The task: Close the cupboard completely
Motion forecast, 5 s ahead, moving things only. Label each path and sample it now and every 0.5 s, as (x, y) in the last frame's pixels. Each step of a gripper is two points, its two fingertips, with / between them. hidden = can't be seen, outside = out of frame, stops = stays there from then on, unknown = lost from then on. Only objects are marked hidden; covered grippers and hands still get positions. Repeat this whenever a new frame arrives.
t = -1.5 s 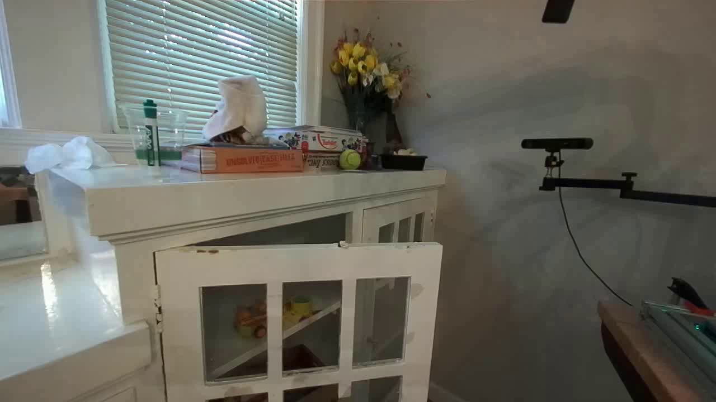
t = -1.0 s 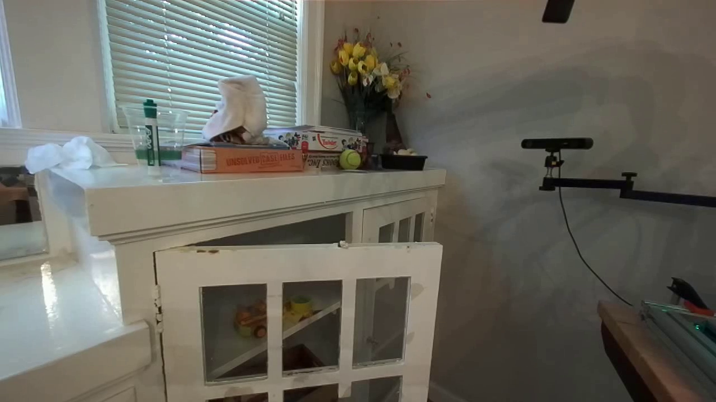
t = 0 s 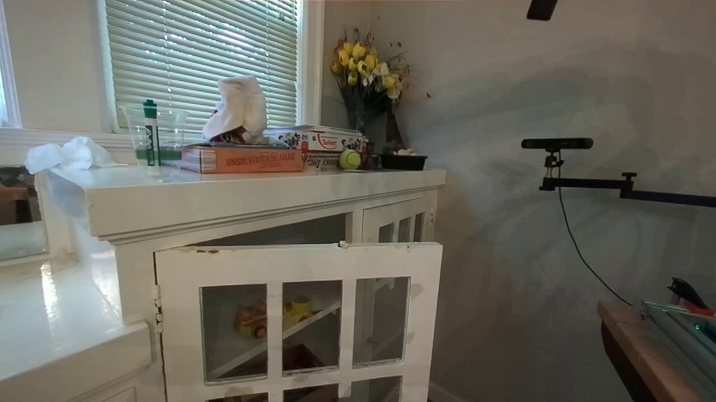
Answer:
gripper: (535, 17)/outside (476, 51)/(469, 23) (472, 103)/(459, 97) (488, 138)/(473, 140) (505, 165)/(486, 171) (501, 167)/(482, 172) (461, 183)/(451, 188) (443, 195)/(452, 202) (433, 205)/(457, 210) (419, 206)/(441, 214) (393, 224)/(412, 235)

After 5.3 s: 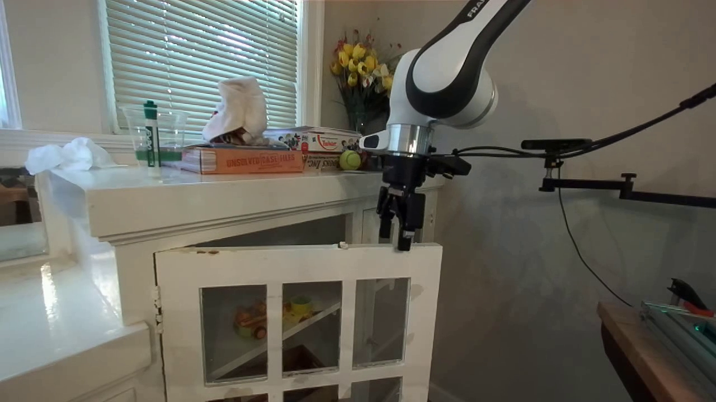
white glass-paned cupboard door: (298, 323) (298, 323) (298, 323) (298, 323) (297, 322) (290, 320) (285, 319) (282, 318) (278, 317) (272, 315) (268, 314)
gripper: (385, 238)/(403, 250) (389, 252)/(406, 264) (397, 258)/(405, 264) (402, 258)/(407, 262) (400, 255)/(404, 260) (404, 230)/(405, 234) (408, 211)/(408, 211) (408, 216)/(408, 217) (405, 238)/(405, 238) (380, 248)/(380, 248) (365, 232)/(364, 232)

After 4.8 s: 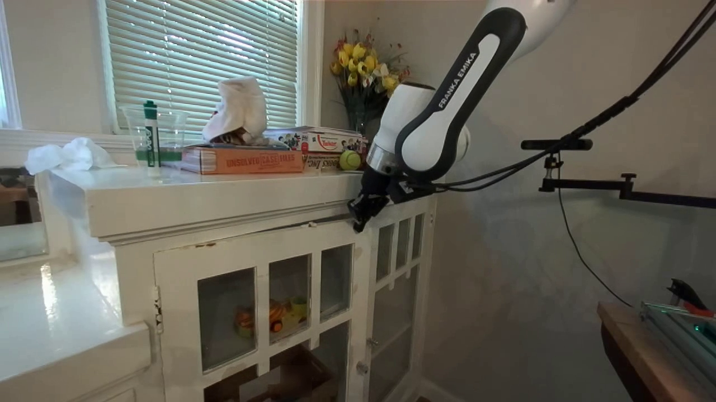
gripper: (358, 230)/(357, 230) (375, 233)/(375, 234) (389, 204)/(389, 204) (415, 230)/(415, 230) (402, 245)/(402, 245) (369, 239)/(368, 239) (361, 248)/(361, 248) (364, 244)/(364, 245) (361, 242)/(361, 242) (352, 239)/(352, 239) (352, 239)/(352, 239)

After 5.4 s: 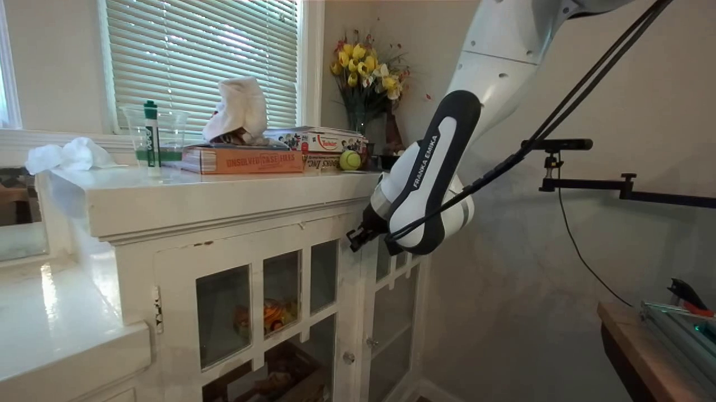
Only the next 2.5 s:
gripper: (352, 249)/(352, 249) (383, 255)/(382, 255) (397, 228)/(397, 228) (375, 183)/(375, 183) (373, 132)/(373, 132) (354, 84)/(353, 83)

